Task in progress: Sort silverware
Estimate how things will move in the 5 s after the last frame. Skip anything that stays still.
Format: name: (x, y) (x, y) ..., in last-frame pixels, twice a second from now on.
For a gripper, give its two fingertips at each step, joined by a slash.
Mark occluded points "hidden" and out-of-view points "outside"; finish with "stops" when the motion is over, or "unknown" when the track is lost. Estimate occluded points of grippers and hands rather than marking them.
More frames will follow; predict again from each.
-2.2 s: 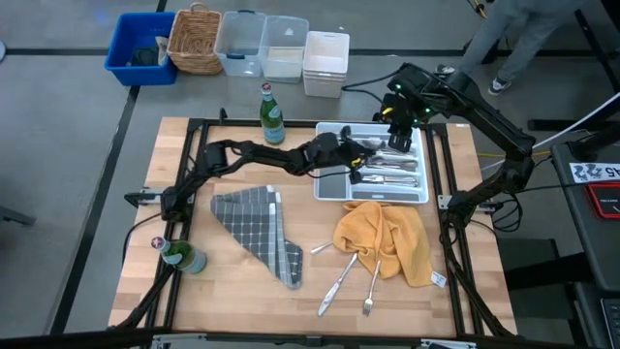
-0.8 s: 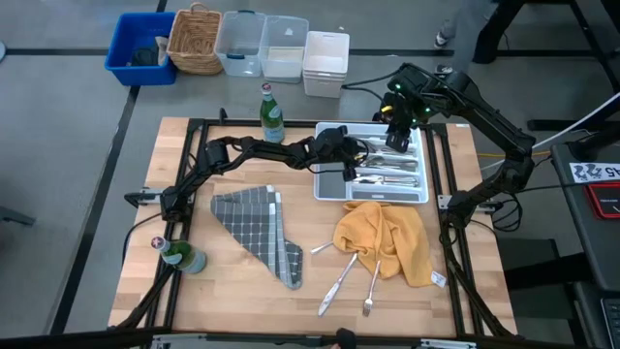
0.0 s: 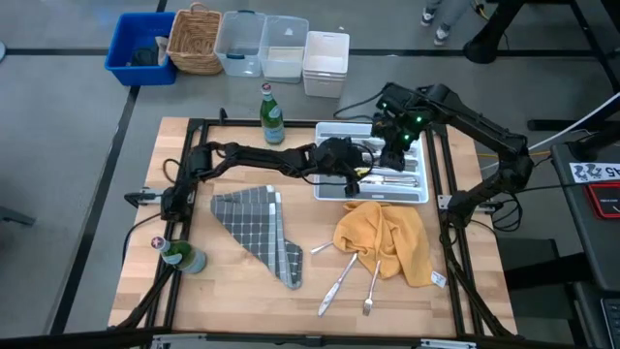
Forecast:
silver fork: (372, 289) (372, 289) (372, 289) (372, 289) (372, 289) (372, 289) (372, 289) (371, 290) (373, 284) (372, 258) (373, 214)
robot's left gripper: (371, 166)/(372, 171) (341, 185)/(342, 190) (319, 203)/(319, 209) (314, 213)/(316, 219) (313, 229)/(316, 234) (311, 234)/(314, 240) (311, 231)/(315, 236) (310, 234)/(313, 240) (292, 221)/(296, 227) (254, 193)/(258, 199) (239, 171)/(242, 178)
robot's right gripper: (380, 167)/(381, 160) (381, 209)/(379, 200) (392, 241)/(387, 231) (398, 277)/(389, 269) (391, 284)/(383, 277) (380, 287)/(372, 280) (377, 280)/(370, 274) (376, 281)/(371, 276) (368, 284)/(368, 283) (348, 254)/(348, 253) (361, 198)/(361, 197)

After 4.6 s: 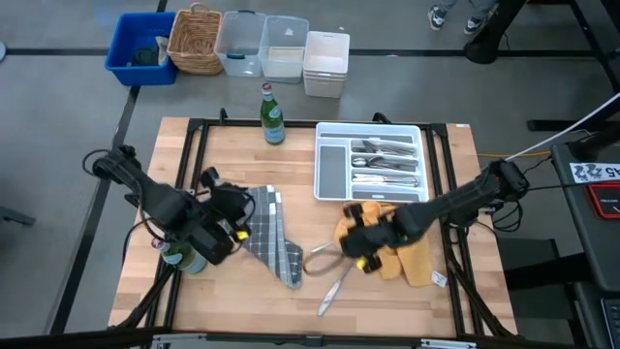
silver fork: (371, 252) (374, 205) (381, 165) (386, 150) stops
robot's left gripper: (249, 188)/(253, 194) (245, 173)/(248, 180) (275, 170)/(277, 177) (279, 157)/(281, 162) (283, 162)/(285, 166) (281, 166)/(283, 170) (281, 167)/(283, 171) (277, 162)/(279, 166) (263, 160)/(264, 165) (262, 162)/(263, 167) (263, 166)/(264, 170)
robot's right gripper: (345, 242)/(345, 242) (368, 190)/(368, 189) (383, 157)/(383, 156) (386, 144)/(386, 143) (387, 148)/(387, 147) (386, 149)/(386, 149) (393, 147)/(394, 142) (403, 151)/(404, 145) (388, 156)/(389, 149) (366, 205)/(365, 198) (352, 257)/(348, 250)

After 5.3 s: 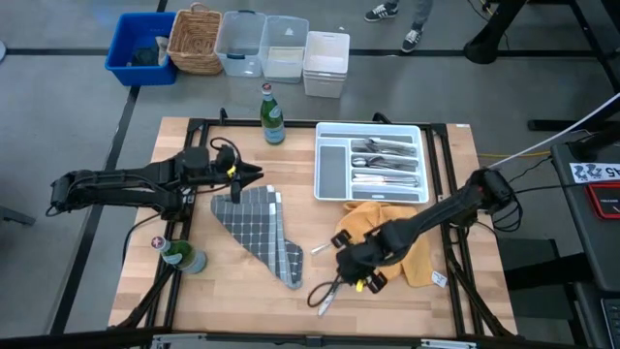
silver table knife: (336, 286) (336, 286) (336, 286) (336, 286) (333, 284) (329, 283) (324, 281) (322, 267) (323, 246) (334, 226) (352, 206)
robot's right gripper: (349, 272)/(343, 265) (344, 282)/(339, 276) (345, 282)/(340, 276) (344, 280)/(341, 277) (341, 280)/(339, 278) (336, 282)/(335, 280) (328, 285)/(326, 282) (325, 268)/(324, 265) (338, 238)/(337, 236) (352, 216)/(351, 213) (362, 201)/(362, 198)

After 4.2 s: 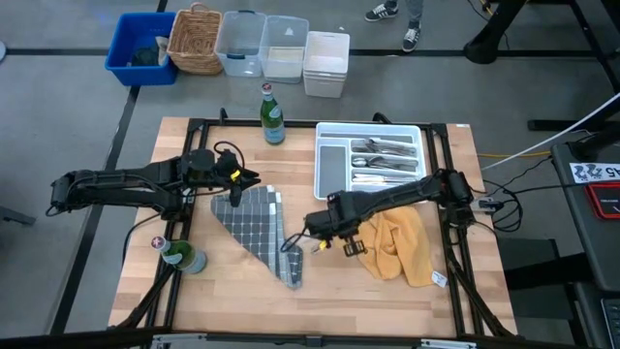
silver table knife: (324, 238) (341, 218) (359, 198) (379, 183) (398, 184) (397, 179) (386, 177) stops
robot's left gripper: (259, 175)/(260, 180) (259, 175)/(260, 180) (259, 175)/(260, 180) (259, 175)/(260, 180) (259, 175)/(260, 180) (259, 175)/(260, 180) (259, 175)/(260, 179) (248, 168)/(249, 174) (239, 169)/(240, 175) (238, 176)/(239, 181) (241, 181)/(242, 186)
robot's right gripper: (345, 229)/(344, 226) (358, 208)/(357, 205) (363, 196)/(363, 193) (379, 186)/(379, 183) (407, 187)/(407, 185) (400, 181)/(400, 179) (388, 178)/(388, 175) (387, 182)/(387, 179) (394, 176)/(395, 169) (361, 200)/(361, 193) (332, 242)/(330, 235)

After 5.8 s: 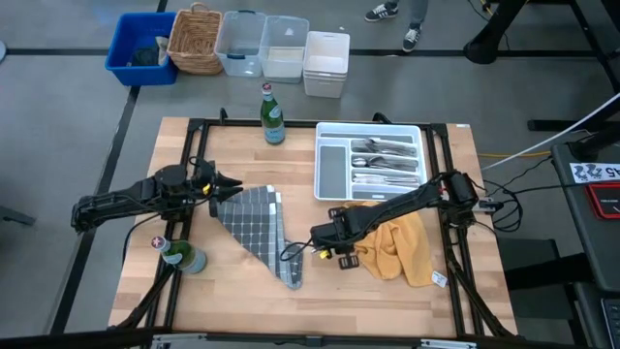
orange cloth: (387, 240) (387, 240) (391, 241) (395, 241) (403, 241) stops
robot's right gripper: (339, 246)/(338, 239) (349, 243)/(349, 237) (353, 237)/(353, 237) (365, 234)/(365, 234) (399, 235)/(399, 235) (409, 237)/(409, 236) (412, 241)/(414, 234) (386, 244)/(386, 236) (345, 251)/(344, 244) (339, 248)/(337, 241) (339, 240)/(337, 233)

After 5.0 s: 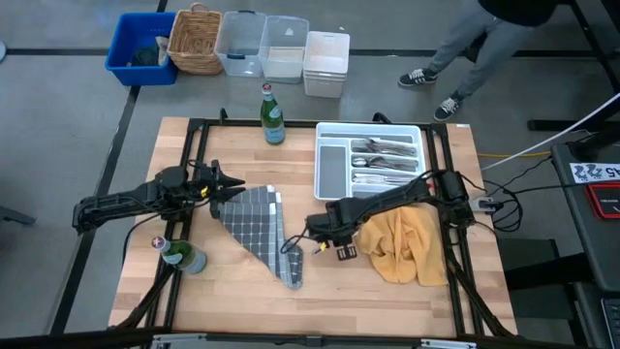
robot's left gripper: (245, 184)/(246, 189) (245, 184)/(246, 189) (245, 184)/(246, 189) (245, 184)/(246, 189) (245, 184)/(246, 189) (246, 185)/(246, 188) (243, 172)/(242, 174) (243, 161)/(243, 165) (256, 153)/(257, 157) (261, 148)/(263, 152) (257, 142)/(260, 146)
robot's right gripper: (339, 240)/(337, 233) (341, 244)/(340, 237) (342, 245)/(341, 239) (341, 244)/(341, 243) (334, 239)/(334, 238) (300, 201)/(301, 201) (259, 156)/(259, 156) (262, 136)/(262, 135) stops

